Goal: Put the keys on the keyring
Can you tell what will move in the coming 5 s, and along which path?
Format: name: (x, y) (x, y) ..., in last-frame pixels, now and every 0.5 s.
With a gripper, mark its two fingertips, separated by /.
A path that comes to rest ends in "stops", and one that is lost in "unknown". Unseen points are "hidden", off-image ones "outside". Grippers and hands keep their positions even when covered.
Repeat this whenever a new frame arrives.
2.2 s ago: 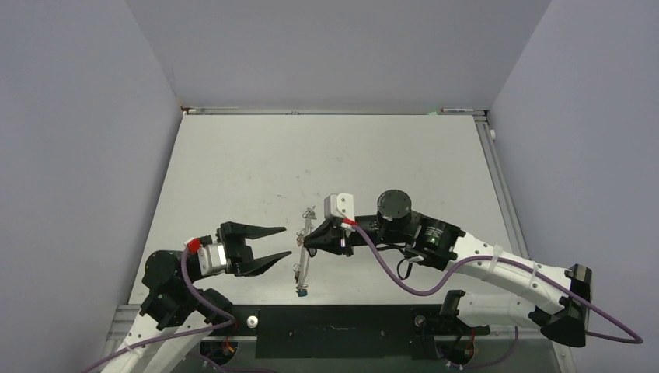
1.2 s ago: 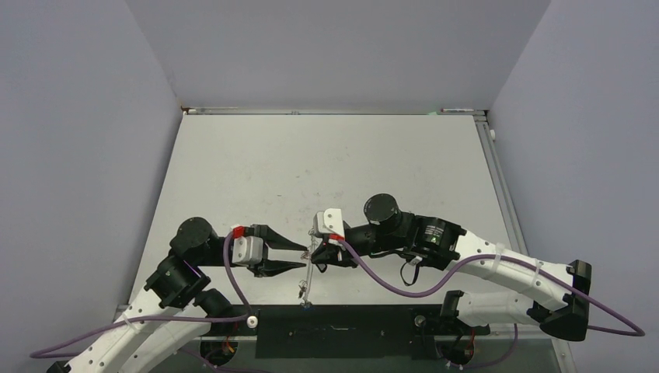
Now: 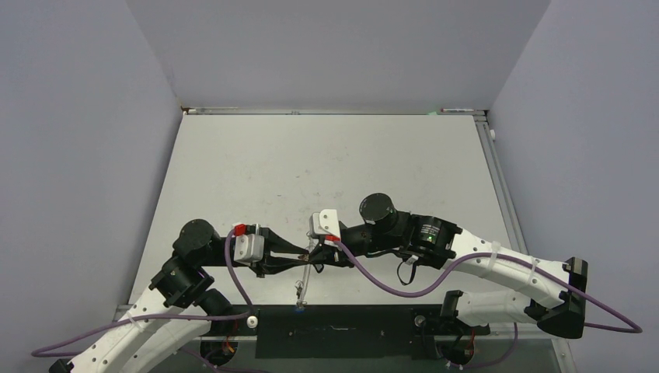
large metal keyring with keys: (306, 268) (307, 267) (307, 265) (303, 262) (301, 260) (299, 261) (299, 260) (299, 261) (298, 261) stops
robot's left gripper: (309, 253)/(309, 261) (310, 256)/(310, 258) (306, 246)/(306, 249) (300, 245)/(300, 248) (299, 246)/(299, 248) (298, 245)/(298, 248) (298, 246)/(298, 248) (297, 245)/(297, 247) (296, 245)/(296, 247) (293, 241)/(293, 243) (287, 240)/(288, 243)
robot's right gripper: (309, 261)/(308, 257) (309, 262)/(309, 258) (312, 258)/(311, 235) (309, 253)/(309, 240) (307, 252)/(307, 238) (301, 250)/(301, 245) (301, 250)/(301, 246) (303, 258)/(303, 251) (295, 258)/(295, 252) (309, 252)/(310, 235) (301, 253)/(301, 234)

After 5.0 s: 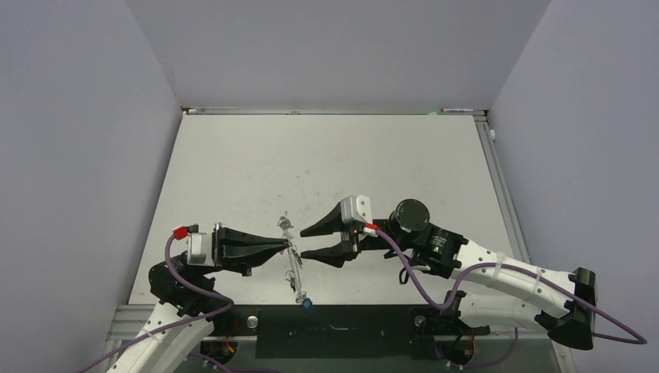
large metal keyring with keys: (293, 260) (288, 258) (288, 259) (289, 258) (289, 258) (298, 257) (310, 259) (310, 267) stops
robot's left gripper: (287, 240)/(287, 242) (285, 239)/(286, 242) (285, 239)/(285, 241) (285, 238)/(285, 240) (284, 238)/(284, 240) (279, 224)/(285, 255) (288, 234)/(292, 258) (305, 248)/(305, 264) (310, 254)/(310, 264) (312, 258)/(312, 263) (307, 256)/(307, 258)
robot's right gripper: (301, 253)/(300, 234) (293, 249)/(293, 232) (289, 247)/(289, 235) (286, 247)/(286, 236) (285, 245)/(285, 240) (294, 244)/(293, 240) (313, 251)/(313, 247) (315, 264)/(315, 260) (314, 266)/(314, 262) (313, 265)/(313, 262) (307, 264)/(306, 251)

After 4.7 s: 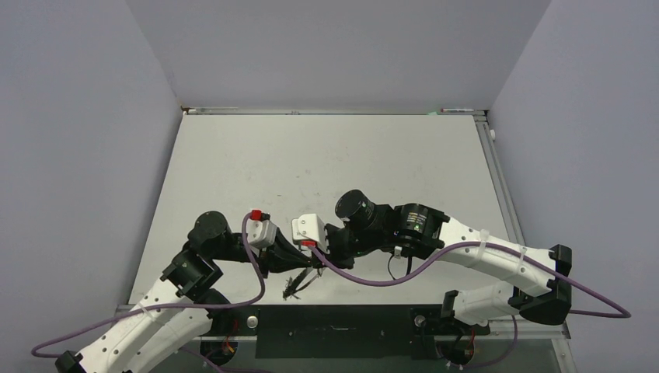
large metal keyring with keys: (311, 268) (306, 264) (305, 262) (300, 263) (300, 262) (300, 267) (297, 264) (297, 264) (297, 264) (290, 265) (290, 271)
robot's left gripper: (312, 261)/(312, 264) (305, 251)/(305, 253) (302, 248)/(302, 251) (301, 249)/(301, 251) (299, 249)/(299, 252) (298, 249)/(299, 251) (298, 250)/(298, 252) (296, 250)/(296, 253) (295, 251)/(295, 254) (292, 253)/(292, 256) (290, 256)/(290, 258)
robot's right gripper: (313, 266)/(313, 262) (309, 255)/(309, 235) (309, 254)/(311, 237) (303, 248)/(304, 241) (301, 251)/(302, 241) (302, 255)/(303, 248) (302, 254)/(303, 251) (300, 253)/(301, 249) (298, 254)/(298, 250) (295, 255)/(294, 250) (296, 256)/(296, 245)

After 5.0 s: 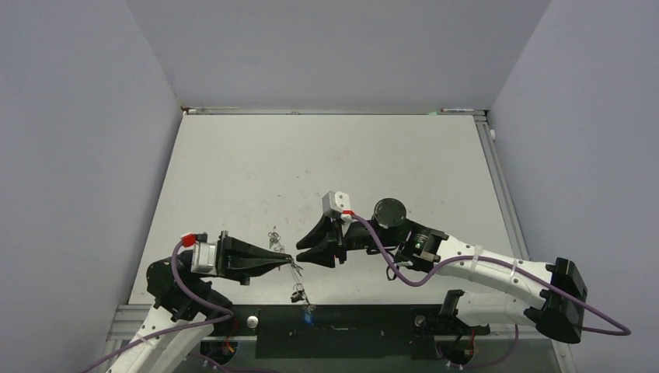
large metal keyring with keys: (290, 271) (291, 268) (294, 262) (294, 268) (293, 265) (293, 262) (290, 263) (294, 254) (311, 264) (311, 271) (312, 273)
robot's left gripper: (290, 256)/(290, 258) (291, 253)/(291, 255) (292, 250)/(292, 252) (292, 250)/(292, 253) (292, 250)/(292, 252) (291, 249)/(291, 251) (288, 241)/(289, 259) (284, 233)/(289, 262) (300, 243)/(302, 261) (307, 252)/(308, 265) (310, 257)/(310, 268)
robot's right gripper: (296, 256)/(296, 245) (303, 254)/(302, 239) (296, 264)/(295, 249) (293, 261)/(292, 246) (291, 257)/(290, 249) (290, 257)/(289, 250) (289, 253)/(289, 249) (297, 246)/(297, 242) (314, 263)/(314, 259) stops

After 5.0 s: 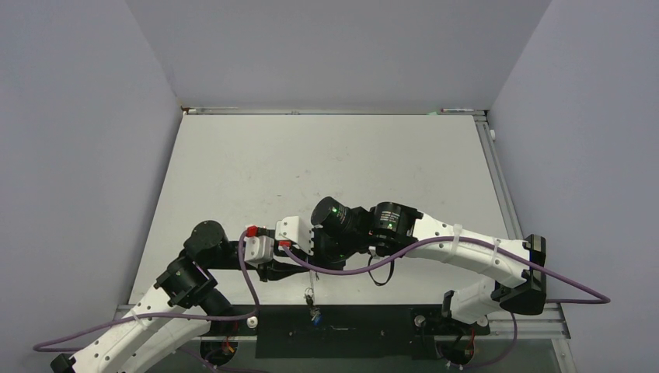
large metal keyring with keys: (312, 273) (313, 266) (313, 266) (314, 267) (309, 266) (299, 263) (299, 270) (298, 269) (296, 265) (297, 268) (296, 261)
robot's left gripper: (310, 257)/(310, 268) (311, 258)/(310, 268) (310, 255)/(310, 266) (310, 259)/(310, 263) (307, 258)/(307, 260) (299, 249)/(299, 251) (296, 252)/(296, 254) stops
robot's right gripper: (313, 268)/(313, 264) (313, 268)/(313, 264) (312, 266)/(312, 263) (312, 265)/(312, 261) (310, 265)/(310, 260) (310, 263)/(310, 243) (305, 247)/(306, 236) (302, 257)/(303, 245) (300, 256)/(300, 252) stops

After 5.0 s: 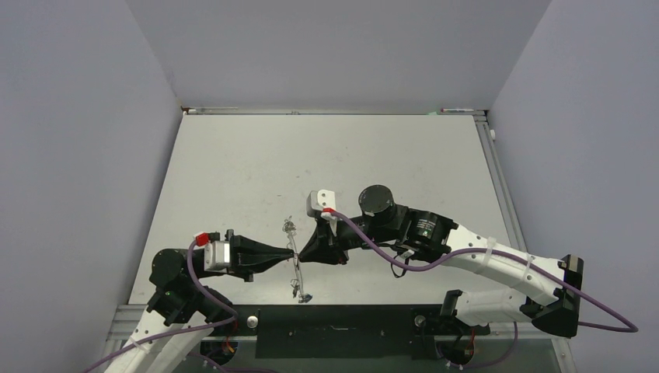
robot's left gripper: (293, 251)/(293, 253) (293, 251)/(293, 254) (292, 252)/(292, 254) (287, 245)/(287, 247) (285, 241)/(286, 243) (286, 239)/(286, 241) (286, 239)/(286, 241) (286, 239)/(286, 241) (286, 239)/(286, 241) (286, 238)/(286, 240) (281, 224)/(290, 249)
robot's right gripper: (300, 258)/(300, 255) (299, 258)/(299, 252) (307, 268)/(306, 249) (308, 278)/(310, 259) (306, 269)/(311, 251) (300, 267)/(305, 247) (287, 263)/(292, 248) (290, 251)/(292, 247) (289, 248)/(290, 244) (295, 246)/(296, 242) (299, 250)/(300, 246)

